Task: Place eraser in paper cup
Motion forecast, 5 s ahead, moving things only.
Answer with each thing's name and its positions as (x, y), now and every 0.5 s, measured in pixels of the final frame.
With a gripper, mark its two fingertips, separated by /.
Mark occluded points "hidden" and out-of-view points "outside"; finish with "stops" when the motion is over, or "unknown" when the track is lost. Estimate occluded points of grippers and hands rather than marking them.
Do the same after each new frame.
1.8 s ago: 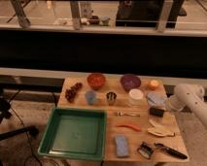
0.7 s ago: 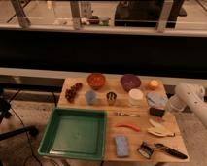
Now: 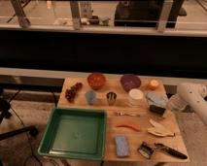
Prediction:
black eraser: (157, 110) (157, 108) (156, 106) (154, 104) (153, 101) (152, 99) (151, 97) (149, 95) (147, 95) (145, 95) (143, 94)
robot's right gripper: (165, 112)/(165, 111) (165, 109)/(165, 108) (163, 107)/(163, 106) (162, 104)/(162, 103) (162, 101)/(162, 99) (160, 98)/(160, 97) (158, 96)/(158, 95) (154, 96)/(154, 94) (152, 95)/(152, 93) (150, 94)/(150, 93) (148, 95)/(148, 94)

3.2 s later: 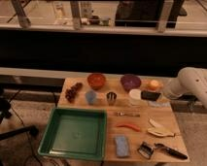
black eraser: (150, 96) (148, 95) (147, 95) (145, 94) (143, 94) (141, 94) (139, 93) (137, 93) (135, 92) (133, 92) (131, 92)
robot's right gripper: (157, 96)/(157, 95) (154, 96)/(154, 94) (152, 94)/(152, 93) (149, 94)/(149, 93) (147, 94)/(147, 93) (145, 92)/(145, 91) (143, 94)/(143, 93) (142, 91)/(142, 90) (140, 93)/(140, 92) (139, 93)/(139, 91) (138, 91)/(138, 90)

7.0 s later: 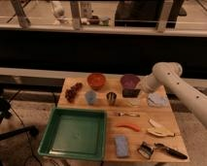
black eraser: (131, 93) (131, 94) (131, 92) (131, 91) (133, 90) (134, 90) (135, 89) (135, 90) (135, 91) stops
robot's right gripper: (137, 93)/(137, 91) (138, 93)/(137, 92) (137, 91)/(137, 90) (137, 91)/(137, 90) (139, 90)/(138, 89) (141, 89)/(141, 88) (141, 89)/(141, 88) (141, 90)/(141, 88) (142, 91)/(142, 89) (143, 92)/(143, 90) (143, 93)/(142, 91)

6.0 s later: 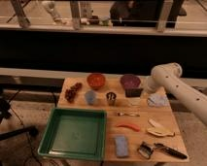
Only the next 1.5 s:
robot's right gripper: (141, 92)/(140, 90) (140, 93)/(140, 91) (141, 98)/(138, 84) (140, 99)/(138, 79)

